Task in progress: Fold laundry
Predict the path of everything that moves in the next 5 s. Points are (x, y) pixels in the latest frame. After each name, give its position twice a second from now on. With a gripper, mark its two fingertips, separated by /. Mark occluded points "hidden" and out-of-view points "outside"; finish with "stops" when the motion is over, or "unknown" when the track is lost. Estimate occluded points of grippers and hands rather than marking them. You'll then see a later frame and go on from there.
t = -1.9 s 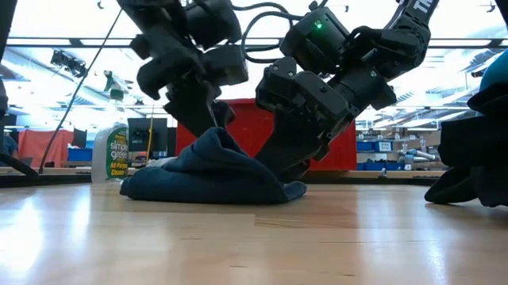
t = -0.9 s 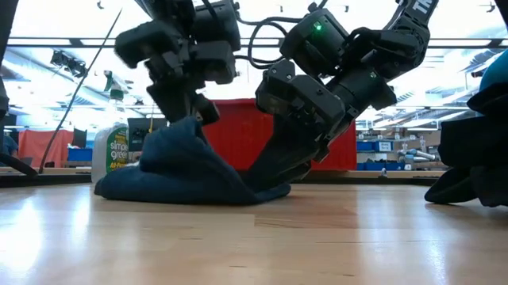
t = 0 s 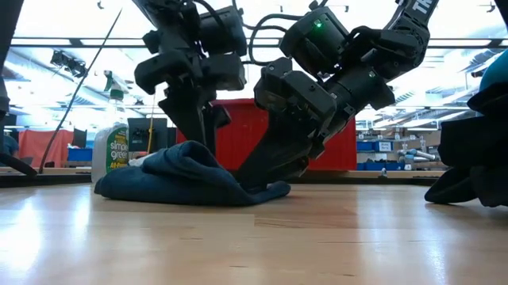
dark blue drawstring shorts: (189, 178) (187, 177) (159, 176) (159, 176) (159, 176) (159, 176) (159, 177) (156, 179) (153, 170) (158, 163) (164, 167)
robot's left gripper: (211, 158)/(201, 152) (200, 168)/(189, 163) (170, 172)/(169, 172) (179, 142)/(178, 141) (182, 137)/(196, 116) (190, 112)/(209, 93) (178, 153)/(206, 143) (168, 183)/(183, 182) (153, 135)/(154, 134) (184, 107)/(185, 106) (200, 119)/(201, 119)
robot's right gripper: (238, 173)/(241, 184) (238, 174)/(241, 184) (239, 176)/(243, 186) (234, 162)/(236, 170) (272, 180)/(270, 183) (301, 127)/(291, 136) (228, 143)/(224, 146) (225, 186)/(224, 184) (233, 200)/(231, 197) stops

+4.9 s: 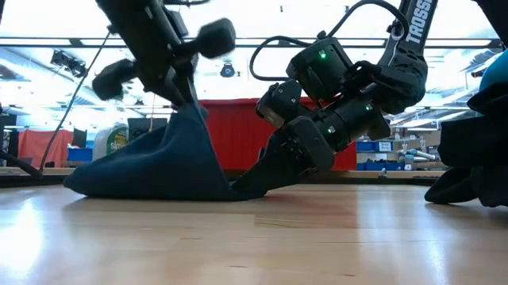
dark blue drawstring shorts: (164, 164) (161, 177) (162, 177) (164, 177) (173, 178) (185, 180) (192, 181) stops
robot's left gripper: (196, 109)/(197, 109) (200, 157)/(202, 157) (192, 144)/(219, 140) (131, 140)/(145, 142) (153, 168)/(154, 166) (168, 180)/(172, 177) (161, 158)/(166, 149) (136, 152)/(152, 131) (108, 149)/(133, 131) (123, 180)/(146, 167) (140, 183)/(163, 163)
robot's right gripper: (235, 201)/(233, 201) (234, 199)/(232, 199) (234, 198)/(232, 199) (232, 196)/(231, 198) (247, 154)/(245, 159) (197, 129)/(202, 134) (204, 191)/(210, 191) (203, 184)/(209, 188) stops

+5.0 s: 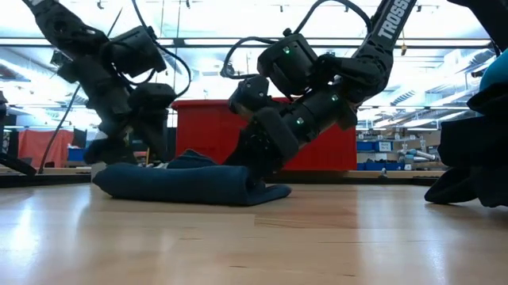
dark blue drawstring shorts: (190, 181) (195, 175) (195, 173) (195, 173) (202, 170) (224, 168) (230, 162) (227, 161) (226, 161) (227, 157) (228, 153)
robot's left gripper: (140, 183)/(163, 163) (185, 177)/(195, 145) (192, 167)/(189, 140) (171, 191)/(172, 174) (174, 183)/(174, 182) (209, 155)/(209, 154) (217, 152)/(218, 151) (219, 145)/(219, 144) (216, 147)/(217, 146) (219, 144)/(219, 143) (226, 129)/(227, 128)
robot's right gripper: (205, 184)/(206, 187) (213, 187)/(211, 187) (213, 186)/(211, 187) (213, 186)/(211, 187) (243, 104)/(242, 116) (309, 119)/(315, 150) (293, 128)/(310, 164) (240, 131)/(244, 162) (227, 134)/(228, 165) (232, 149)/(232, 177) (247, 146)/(241, 171)

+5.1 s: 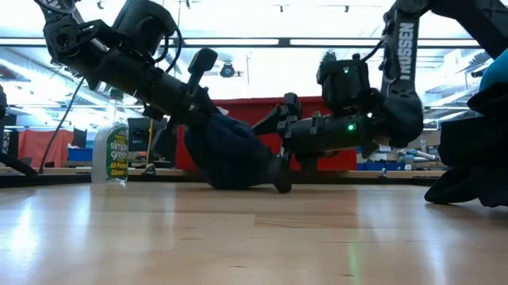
dark blue drawstring shorts: (229, 152) (228, 135) (227, 119) (233, 109) (237, 95) (243, 70) (249, 53) (295, 24) (395, 14) (470, 16) (490, 29)
teal garment: (502, 78) (502, 78) (502, 78) (502, 78) (502, 78) (502, 78) (502, 78) (502, 78) (502, 78) (502, 80) (502, 88)
robot's left gripper: (228, 127)/(228, 126) (239, 99)/(239, 98) (232, 75)/(233, 74) (231, 72)/(231, 71) (234, 65)/(235, 64) (237, 55)/(237, 52) (244, 45)/(248, 21) outside outside outside outside
robot's right gripper: (251, 144)/(244, 169) (241, 106)/(234, 132) (257, 74)/(262, 104) (260, 91)/(269, 118) (218, 106)/(229, 121) (238, 65)/(243, 73) (240, 55)/(241, 68) (296, 2)/(284, 21) outside outside outside

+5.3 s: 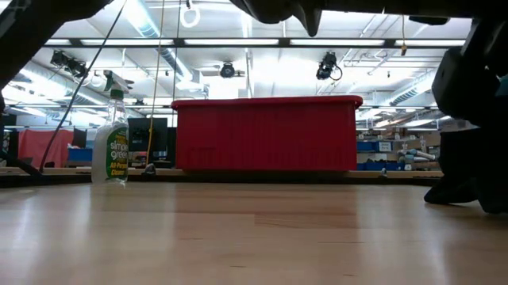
dark blue drawstring shorts: (503, 38) (504, 42) (506, 48) (503, 48) (500, 52) (499, 64) (502, 63) (502, 61) (498, 65) (491, 70) (465, 81)
teal garment: (502, 93) (501, 100) (500, 106) (499, 106) (499, 107) (499, 113) (499, 113) (499, 112) (495, 113) (490, 115) (463, 119)
black garment: (488, 164) (488, 168) (488, 170) (488, 171) (488, 171) (488, 171) (488, 171) (488, 171) (483, 172) (476, 174) (454, 165)
white garment: hidden hidden hidden hidden hidden hidden hidden hidden hidden (505, 215) (484, 200)
robot's left gripper: outside outside outside outside outside (492, 54)/outside (503, 50)/outside outside outside outside (439, 69)/(473, 47)

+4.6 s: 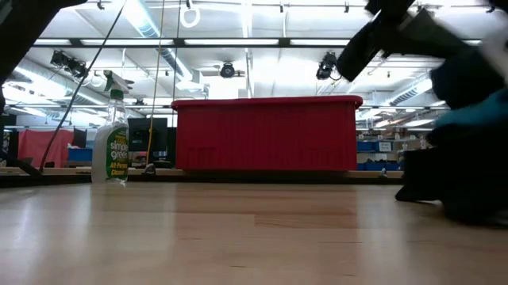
dark blue drawstring shorts: (491, 71) (461, 82) (429, 96) (389, 112) (353, 122) (333, 127) (329, 125) stops
teal garment: (489, 116) (459, 120) (425, 127) (383, 136) (348, 139) (330, 141) (325, 139) stops
black garment: (475, 174) (451, 163) (427, 157) (401, 157) (373, 154) (349, 153) stops
white garment: (505, 215) (481, 198) (455, 185) (424, 180) (392, 176) (363, 173) stops
robot's left gripper: (498, 53)/outside (423, 81)/(453, 62) (379, 110)/(397, 104) (351, 126)/(362, 123) (318, 132)/(324, 128) (302, 135)/(308, 131) (294, 129)/(299, 125) (291, 114)/(297, 109) (275, 93)/(282, 84) (277, 115)/(284, 102) (334, 152)/(345, 146)
robot's right gripper: outside outside outside (463, 187)/(430, 175) (371, 169)/(354, 159) (334, 163)/(323, 155) (327, 114)/(320, 113) (337, 100)/(332, 101) (345, 85)/(346, 90) (369, 78)/(372, 84) (373, 63)/(378, 71)

